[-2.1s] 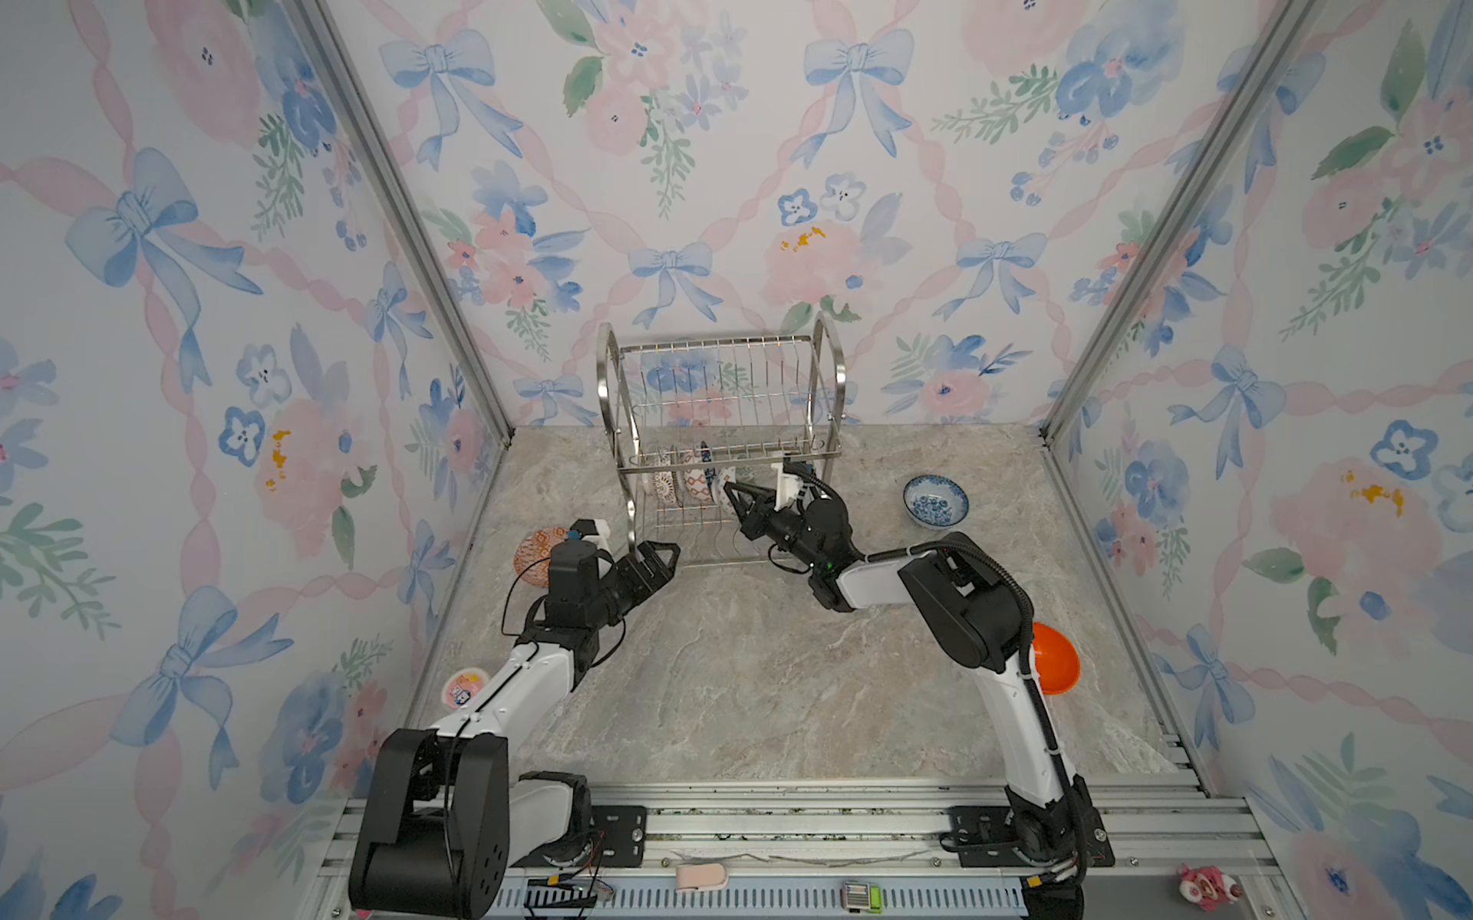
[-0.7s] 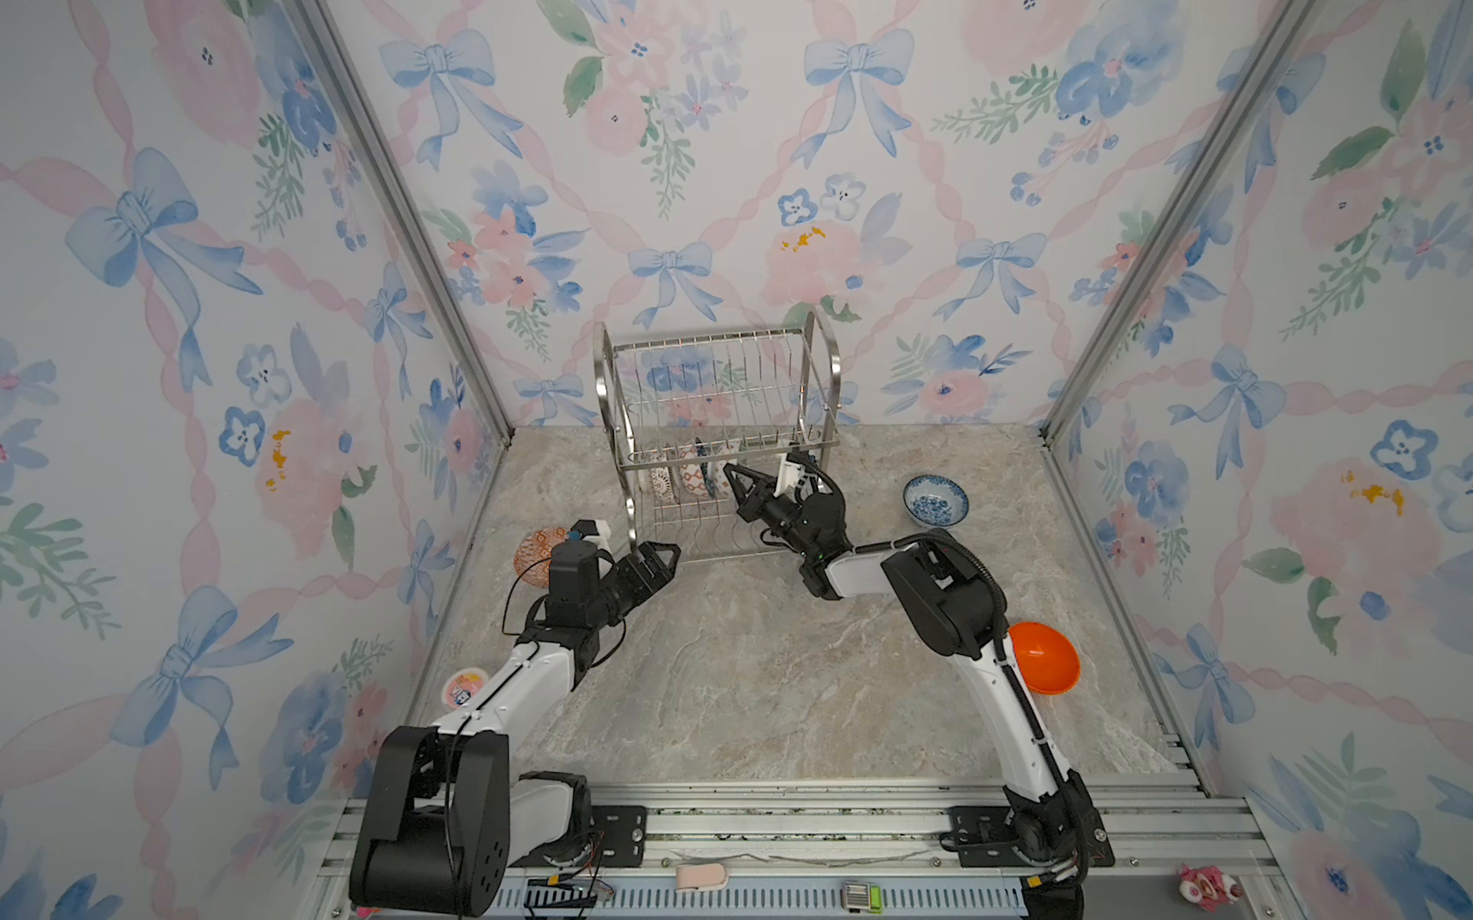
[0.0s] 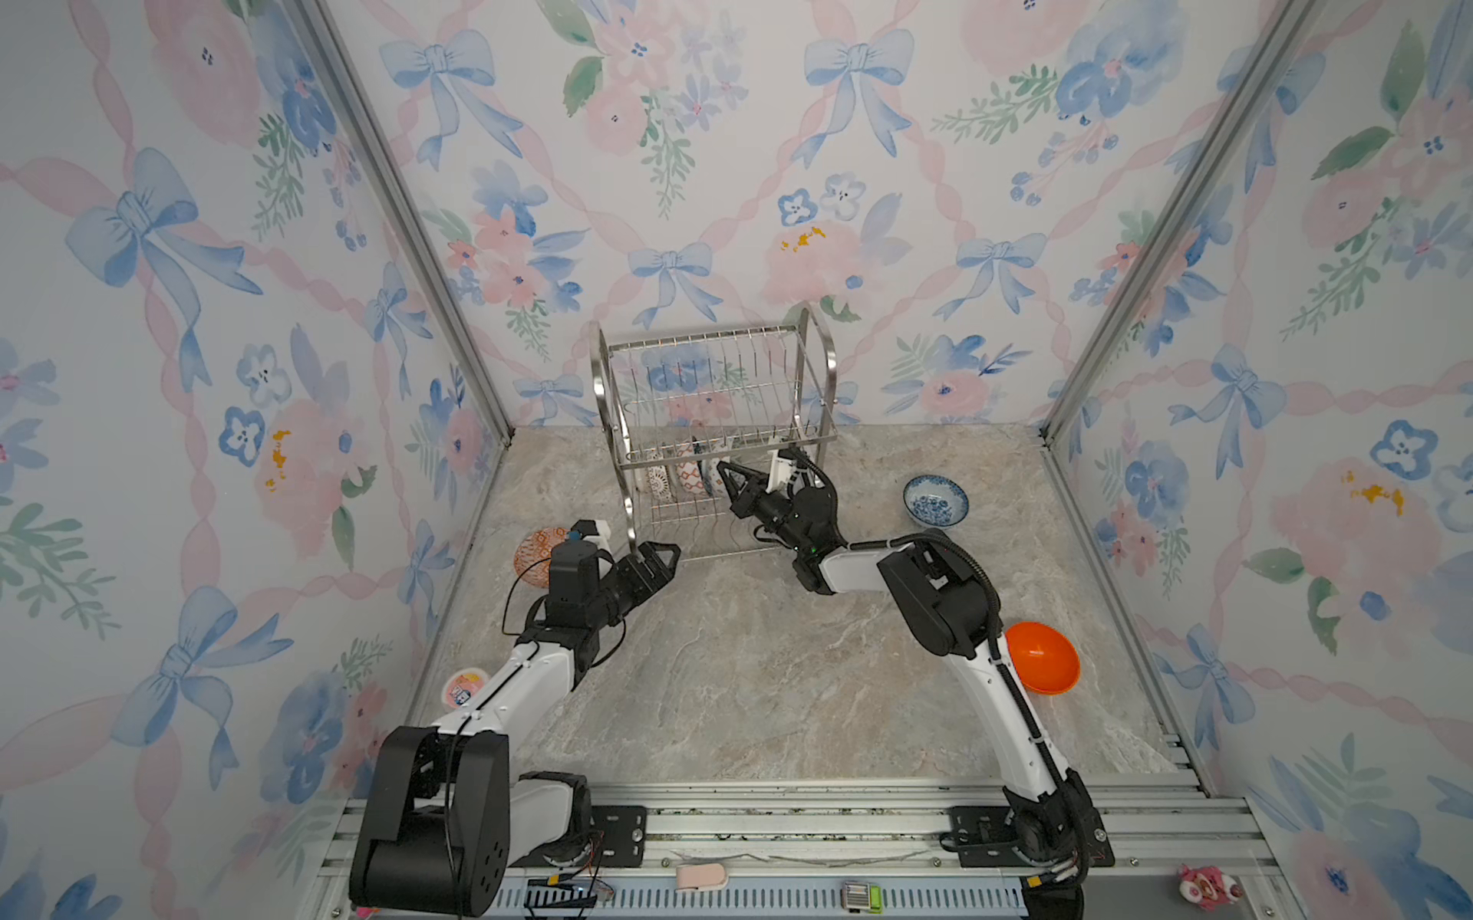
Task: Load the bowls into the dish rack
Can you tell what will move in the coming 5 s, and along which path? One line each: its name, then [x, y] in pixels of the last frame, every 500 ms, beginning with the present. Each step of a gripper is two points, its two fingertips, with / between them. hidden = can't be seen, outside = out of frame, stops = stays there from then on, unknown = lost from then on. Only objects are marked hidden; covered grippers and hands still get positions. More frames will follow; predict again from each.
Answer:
robot's left gripper: [644, 573]/[676, 548] [646, 572]/[678, 547] [645, 555]/[685, 537] [678, 540]/[717, 529] [684, 542]/[718, 532] [675, 541]/[709, 531] stops

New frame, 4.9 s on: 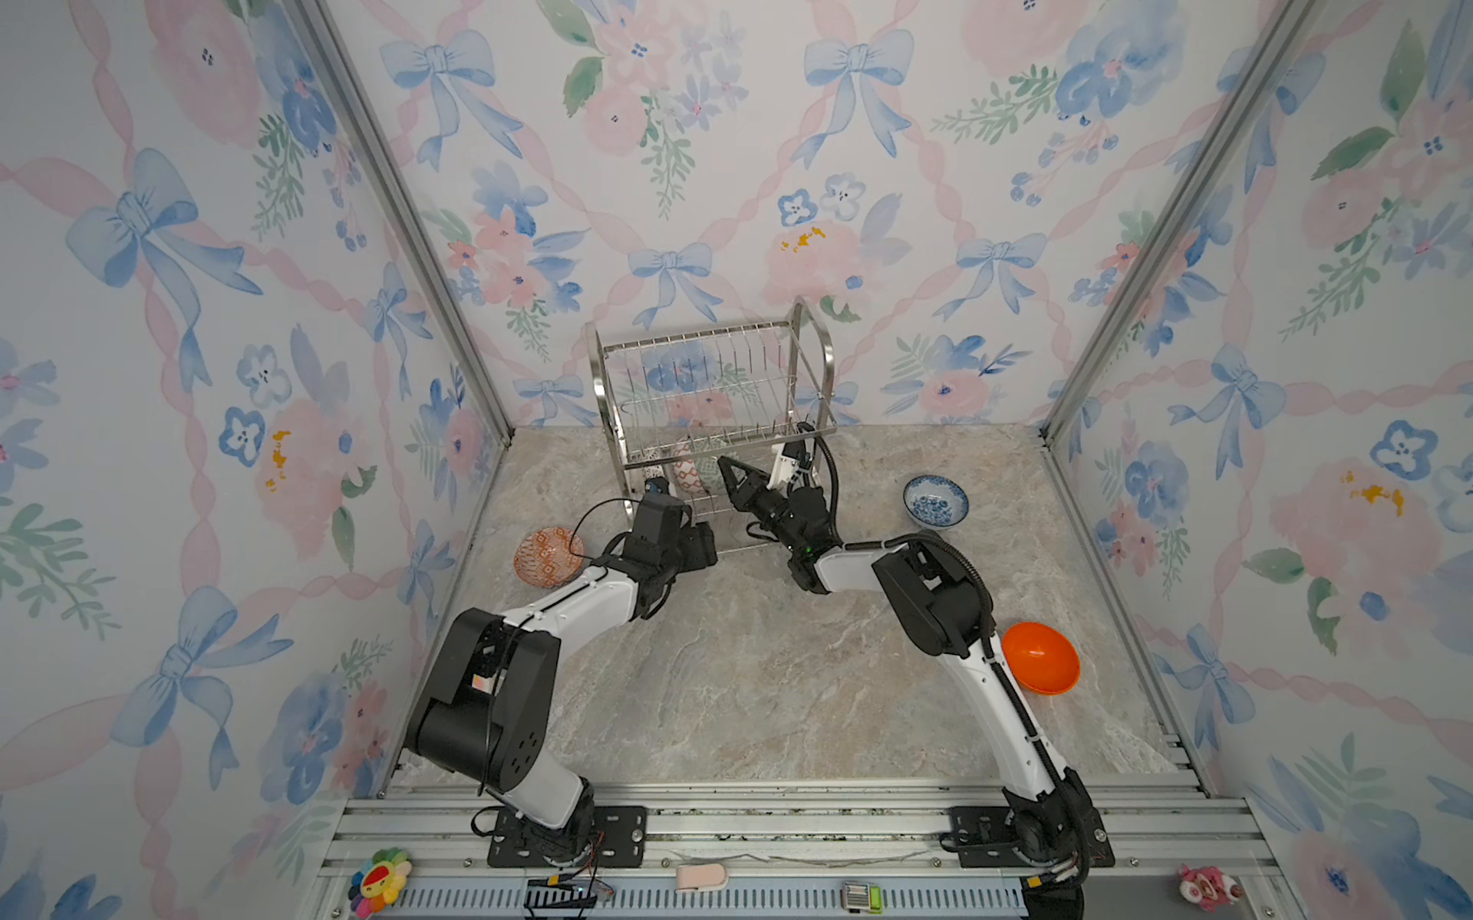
robot's left gripper: [672, 540]/[710, 531] [669, 541]/[712, 531] [670, 548]/[717, 536] [669, 566]/[715, 554] [665, 567]/[711, 554] stops
robot's right gripper: [722, 458]/[726, 460] [729, 475]/[736, 477] [724, 484]/[736, 489] [736, 485]/[751, 496] [737, 471]/[750, 485] [732, 478]/[742, 489] [732, 483]/[738, 490] [737, 484]/[739, 487] [741, 478]/[741, 479] [743, 475]/[747, 482] [733, 459]/[740, 471]

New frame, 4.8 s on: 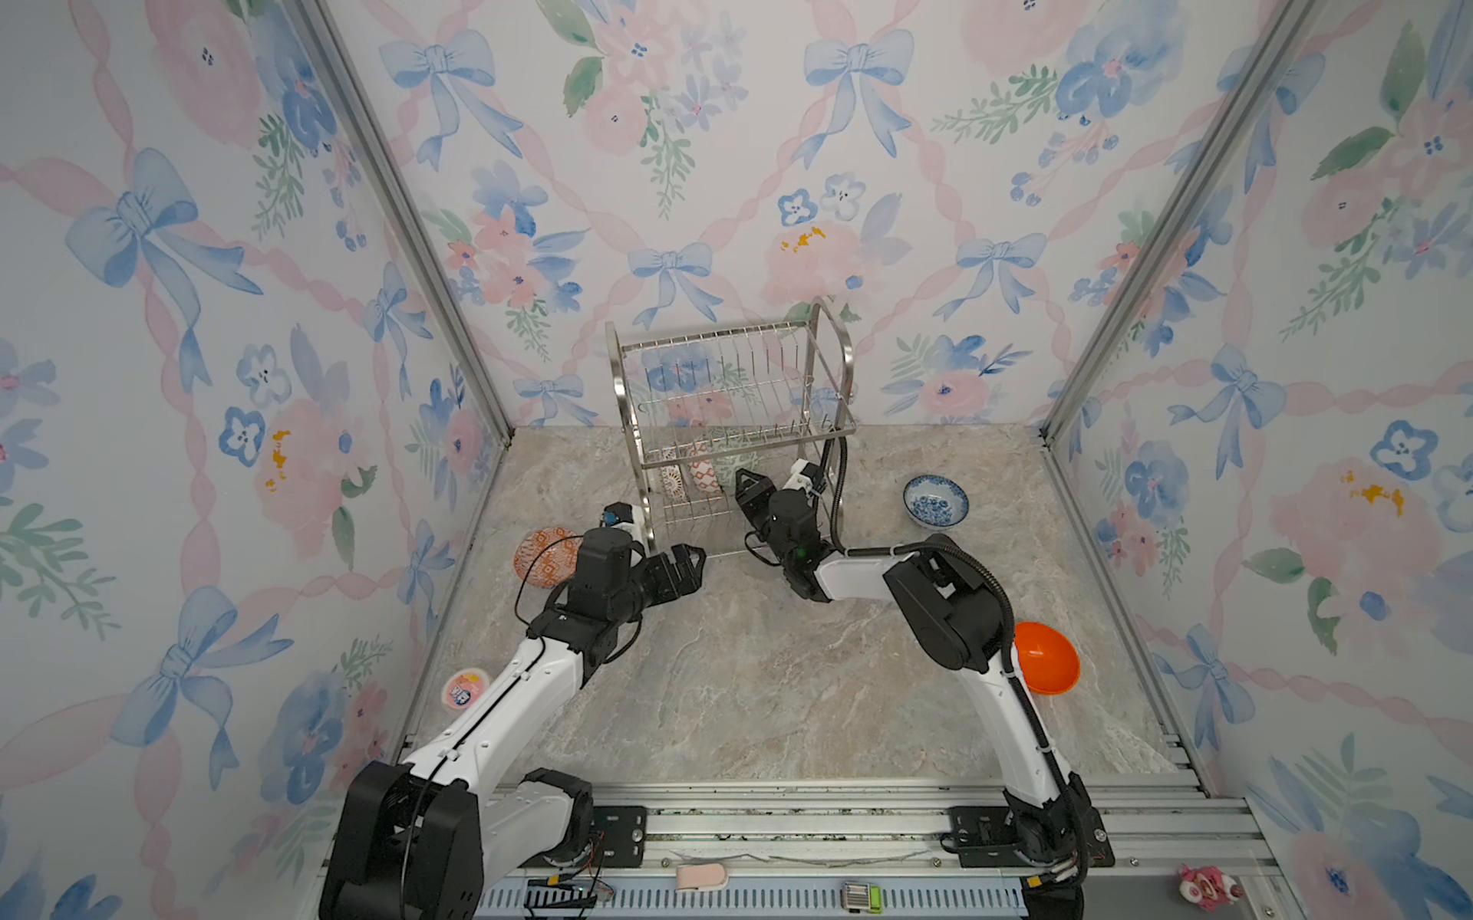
robot's right gripper: [740, 470]/[746, 480] [733, 467]/[741, 478] [737, 473]/[749, 487] [738, 470]/[754, 484] [735, 467]/[752, 482] [734, 464]/[747, 476] [738, 469]/[745, 475] [741, 471]/[744, 474] [744, 471]/[745, 473] [752, 475]/[753, 476] [767, 482]/[769, 483]

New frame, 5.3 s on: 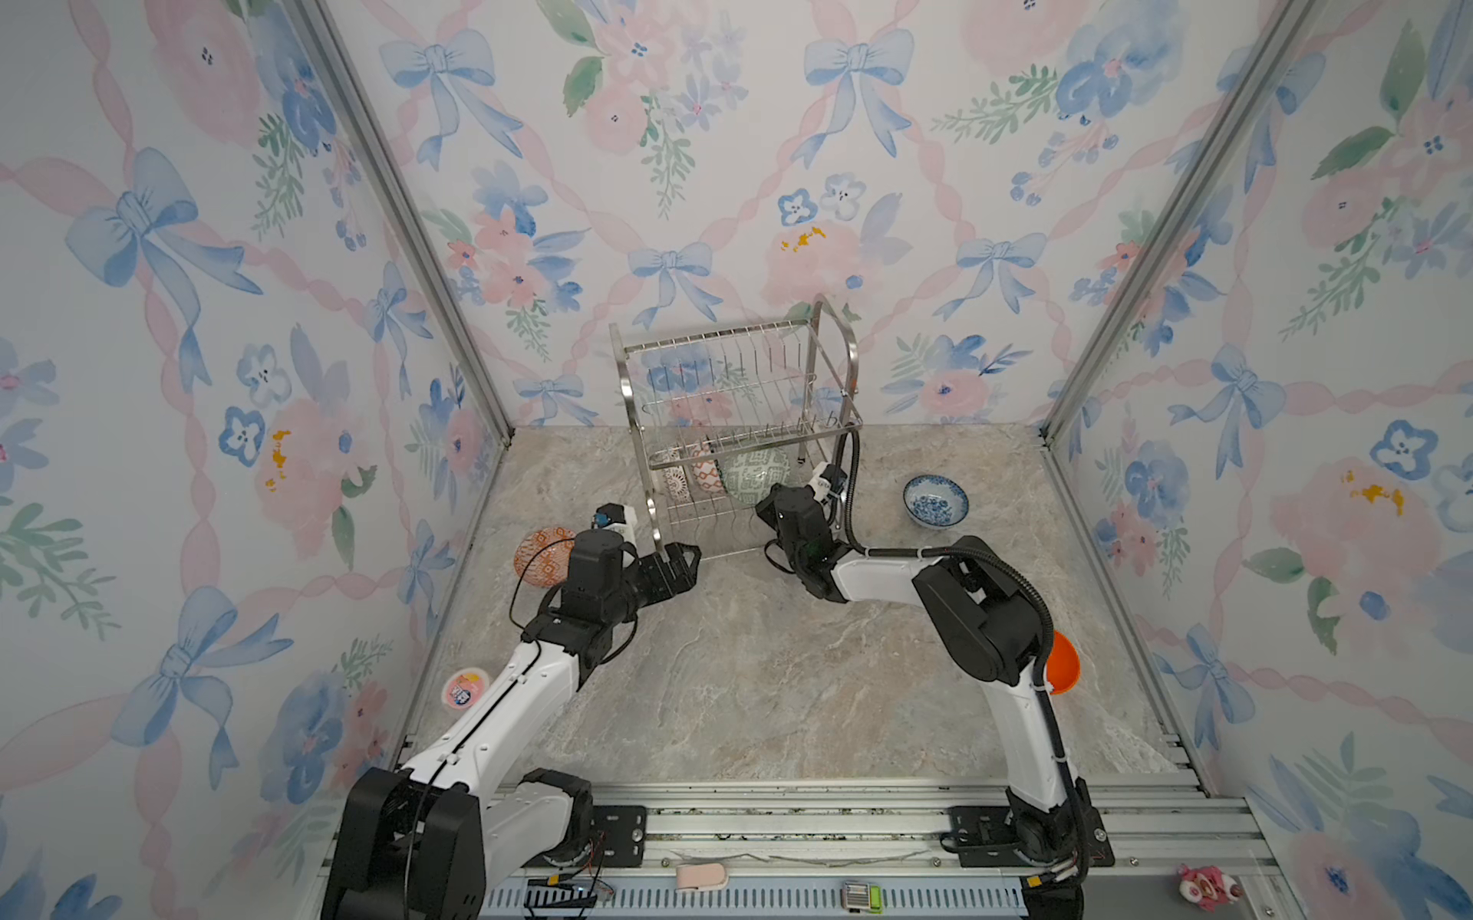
green patterned bowl: [753, 474] [750, 481] [742, 485] [749, 493] [770, 499] [804, 516] [864, 566] [850, 612] [843, 623] stops
robot's left gripper: [654, 565]/[697, 549] [653, 564]/[697, 549] [653, 565]/[697, 549] [654, 565]/[698, 550] [654, 565]/[698, 550] [653, 566]/[697, 551] [660, 566]/[705, 554] [680, 591]/[722, 581] stops
robot's right gripper: [774, 486]/[775, 487] [768, 488]/[770, 489] [759, 494]/[761, 494] [769, 502]/[770, 503] [788, 502]/[789, 503] [825, 515]/[826, 516] [897, 564]/[899, 564] [883, 620]/[885, 620] [871, 625]/[878, 624] [855, 607]/[910, 595] [869, 595]/[928, 582]

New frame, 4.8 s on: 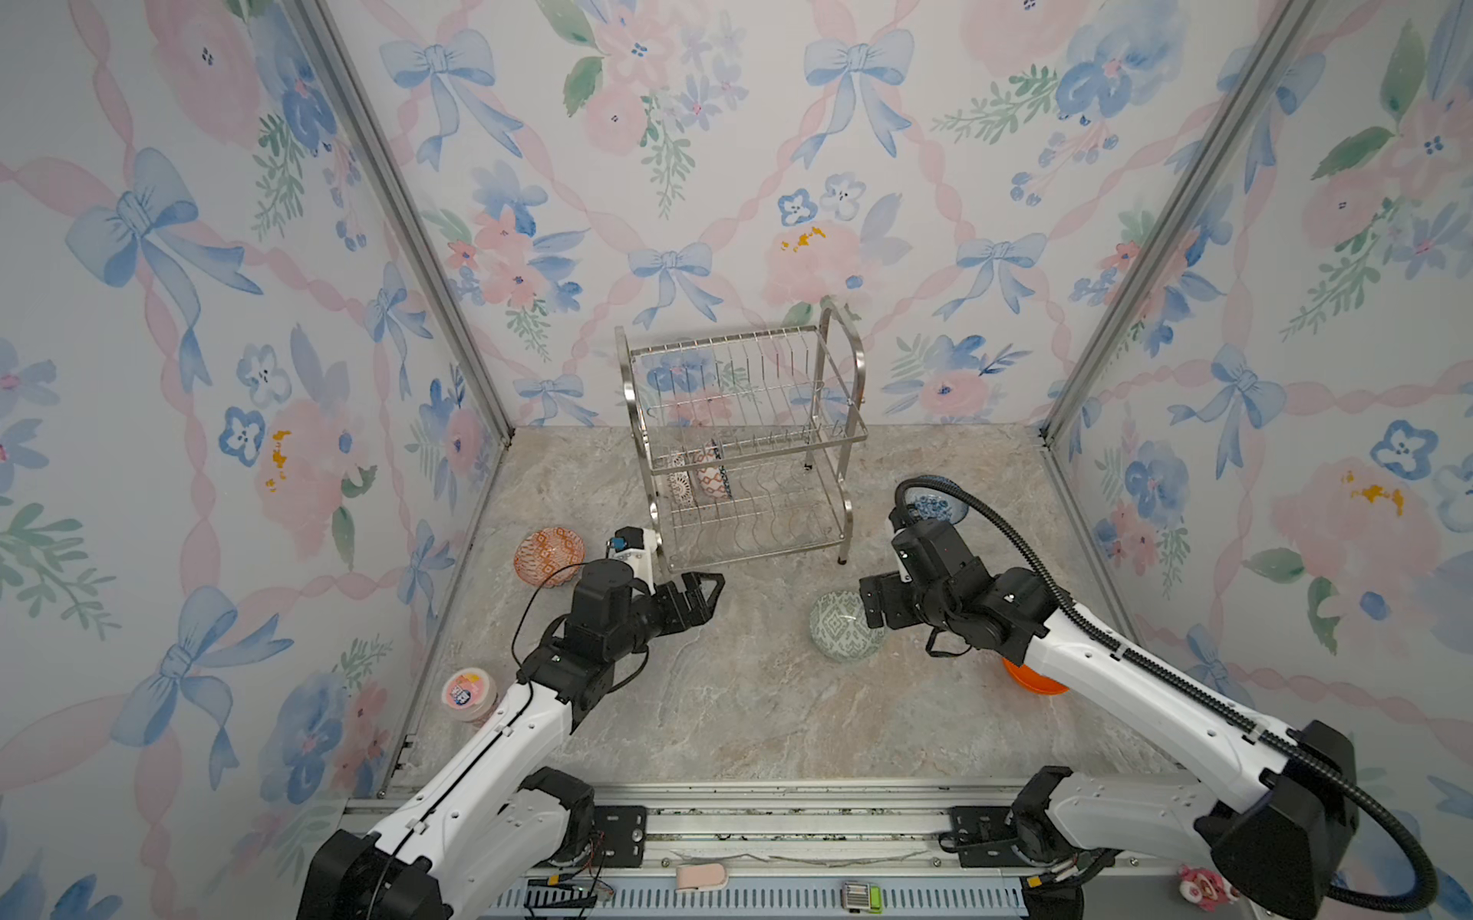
green patterned bowl: [842, 623] [842, 625] hidden hidden [808, 584] [787, 559] [757, 521] [743, 498] [746, 501] stops
robot's right gripper: [863, 593]/[921, 579] [834, 632]/[885, 603] [804, 654]/[830, 629] [809, 653]/[820, 642] [798, 639]/[800, 637] [769, 555]/[771, 555] [750, 515]/[751, 515] [744, 494]/[745, 494] [742, 502]/[743, 502] [751, 509]/[752, 509] [733, 521]/[734, 520]

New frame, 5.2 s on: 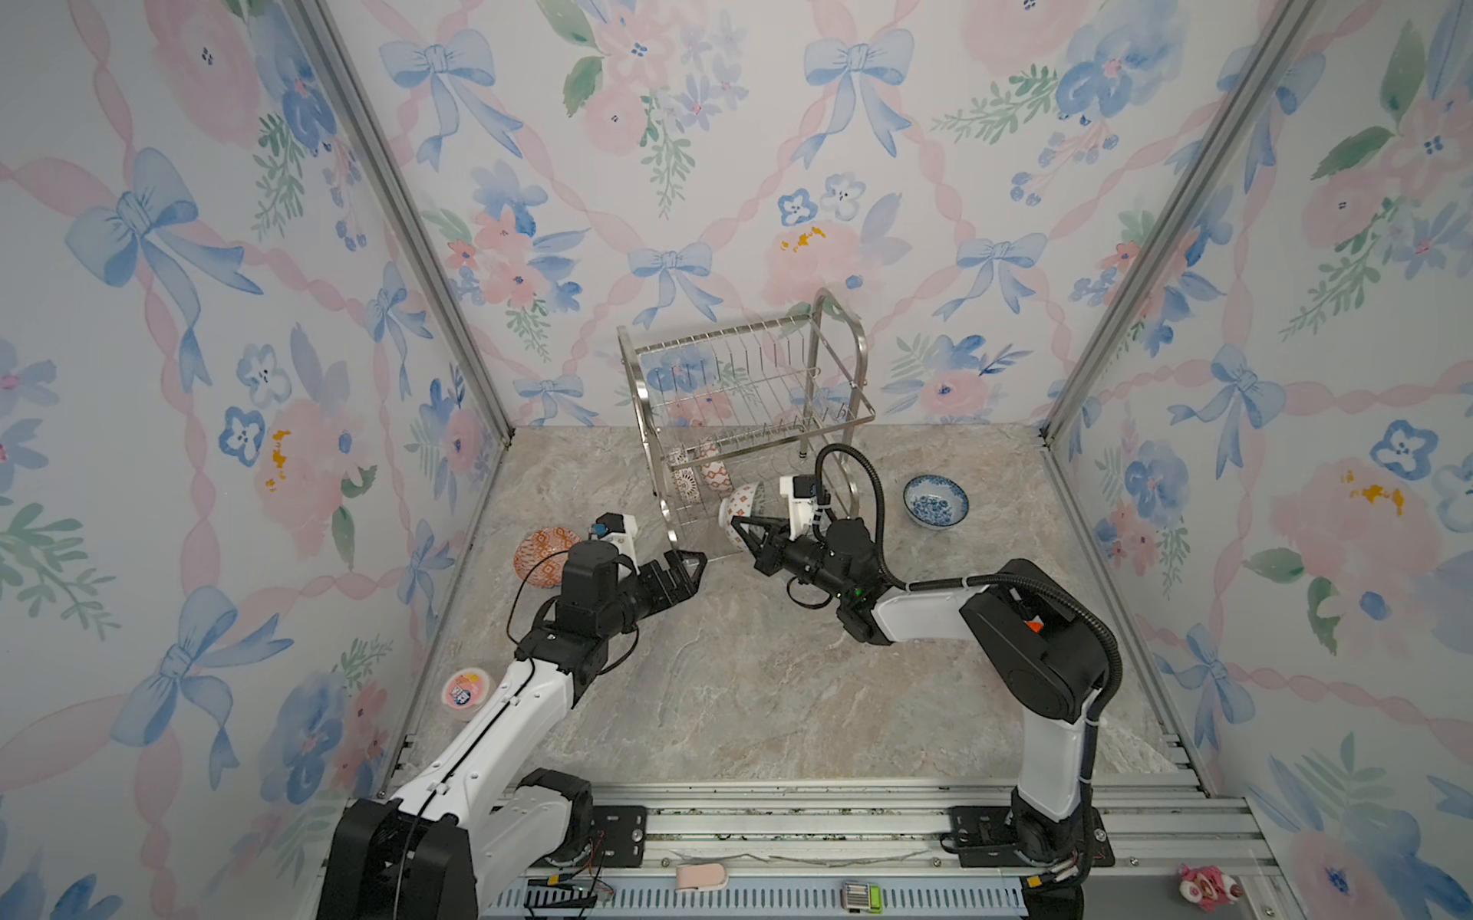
green patterned bowl: [739, 513] [767, 511] [804, 505] [840, 499] [875, 492] [881, 499] [881, 499] [881, 499] [877, 502] [857, 513] [833, 522]
robot's left gripper: [665, 574]/[703, 557] [698, 567]/[739, 554] [726, 542]/[772, 535] [741, 541]/[790, 550] [745, 539]/[779, 551] [749, 542]/[771, 551] [738, 547]/[760, 557] [721, 553]/[744, 560] [692, 559]/[716, 563] [678, 557]/[703, 558] [648, 568]/[677, 567]
robot's right gripper: [733, 521]/[734, 520] [762, 514]/[764, 513] [802, 506]/[803, 506] [832, 505]/[833, 505] [868, 498]/[869, 498] [874, 506]/[875, 506] [874, 506]/[875, 506] [872, 506]/[873, 506] [869, 508]/[870, 508] [856, 515]/[857, 515] [816, 523]/[817, 523]

